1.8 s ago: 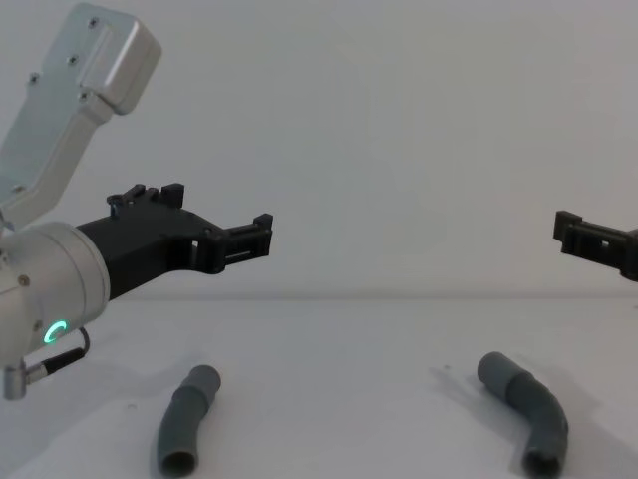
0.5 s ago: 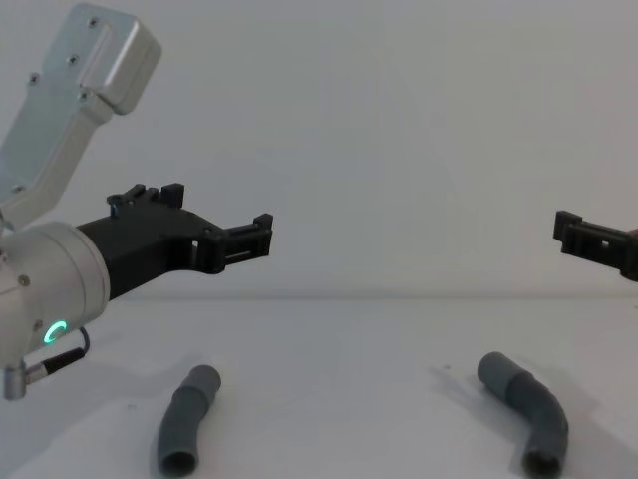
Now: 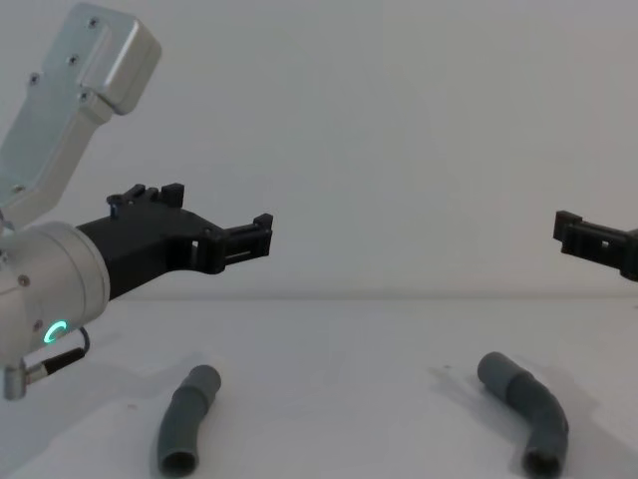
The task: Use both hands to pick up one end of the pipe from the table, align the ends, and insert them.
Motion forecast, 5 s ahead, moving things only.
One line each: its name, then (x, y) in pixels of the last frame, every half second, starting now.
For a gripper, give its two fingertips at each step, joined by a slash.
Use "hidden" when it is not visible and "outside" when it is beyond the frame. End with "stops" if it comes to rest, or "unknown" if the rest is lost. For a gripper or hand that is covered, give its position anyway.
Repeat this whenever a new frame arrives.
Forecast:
robot's left gripper: (185, 191)/(268, 224) (185, 191)/(268, 224) (185, 192)/(268, 225) (180, 230)/(263, 265) (158, 271)/(244, 305) (137, 307)/(226, 340) (135, 333)/(223, 366) (140, 365)/(230, 397) (145, 374)/(233, 408) (156, 380)/(243, 413) (161, 379)/(247, 410)

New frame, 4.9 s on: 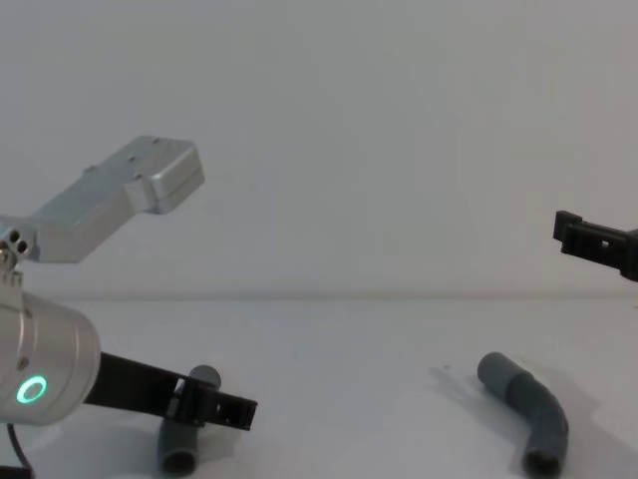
robot's left gripper: (161, 380)/(247, 411) (163, 383)/(249, 411) (172, 395)/(254, 419) (178, 400)/(250, 421) (181, 403)/(246, 421) (184, 405)/(241, 421) (188, 407)/(237, 421) (192, 408)/(232, 420) (195, 409)/(228, 419) stops
robot's right gripper: (563, 211)/outside (563, 211)/outside (563, 211)/outside (563, 211)/outside (563, 211)/outside (537, 238)/(628, 218) (513, 295)/(606, 273) (499, 330)/(594, 313) (485, 352)/(578, 336) (483, 370)/(574, 355) (489, 388)/(580, 375)

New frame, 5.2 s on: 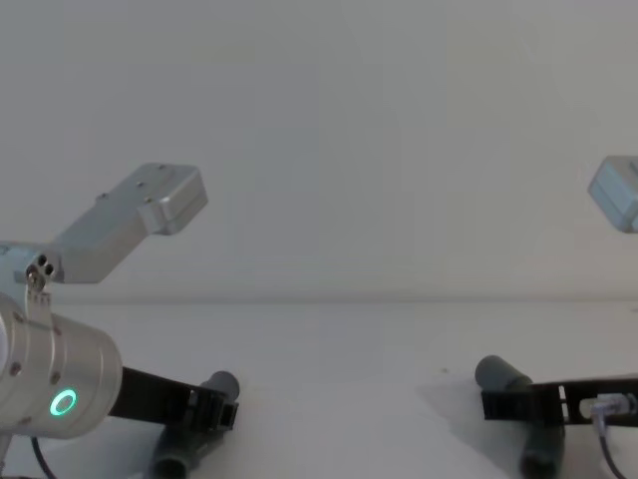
gray hose with white connector: (196, 419) (196, 419) (196, 419) (196, 419) (199, 418) (202, 389) (216, 359) (233, 331) (247, 309) (258, 299) (270, 301)
gray hose with open socket: (528, 411) (530, 411) (534, 411) (538, 410) (538, 409) (529, 367) (533, 338) (541, 314) (553, 302) (574, 309) (584, 311)
robot's left gripper: (195, 409)/(227, 418) (195, 409)/(227, 418) (195, 409)/(227, 418) (195, 409)/(227, 418) (197, 409)/(228, 418) (204, 377)/(234, 388) (227, 315)/(255, 329) (254, 296)/(278, 312) (264, 303)/(285, 321) (277, 288)/(296, 305) (298, 290)/(313, 307)
robot's right gripper: (491, 392)/(582, 379) (501, 393)/(567, 384) (524, 391)/(548, 388) (528, 391)/(544, 388) (528, 390)/(544, 388) (516, 349)/(531, 347) (506, 284)/(520, 281) (510, 269)/(521, 263) (540, 282)/(549, 272) (568, 299)/(575, 286) (579, 305)/(586, 289)

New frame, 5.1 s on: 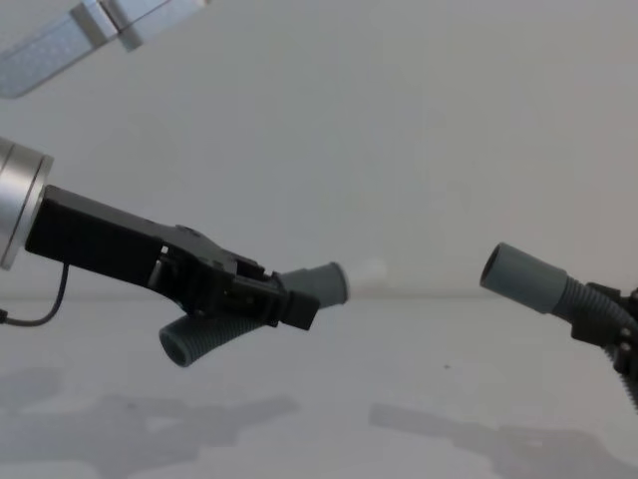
gray hose with white connector: (272, 303) (275, 317) (285, 322) (297, 324) (301, 327) (301, 329) (304, 333) (306, 336) (307, 339) (308, 341) (308, 344)
gray hose with open socket: (585, 311) (577, 316) (568, 325) (558, 337) (549, 343) (543, 348) (539, 348) (536, 347) (534, 348) stops
robot's left gripper: (299, 296)/(313, 313) (304, 317)/(316, 333) (317, 309)/(329, 324) (328, 317)/(339, 331) (331, 329)/(342, 342) (330, 330)/(340, 343) (334, 333)/(344, 346) (335, 337)/(345, 349) (332, 336)/(342, 348) (338, 342)/(347, 354) (341, 348)/(348, 360)
robot's right gripper: (580, 304)/(586, 288) (575, 308)/(581, 290) (566, 327)/(571, 306) (554, 336)/(559, 315) (539, 337)/(543, 316) (531, 344)/(536, 322) (529, 344)/(534, 322) (527, 340)/(532, 319) (527, 342)/(531, 321) (523, 344)/(527, 322) (518, 342)/(522, 319)

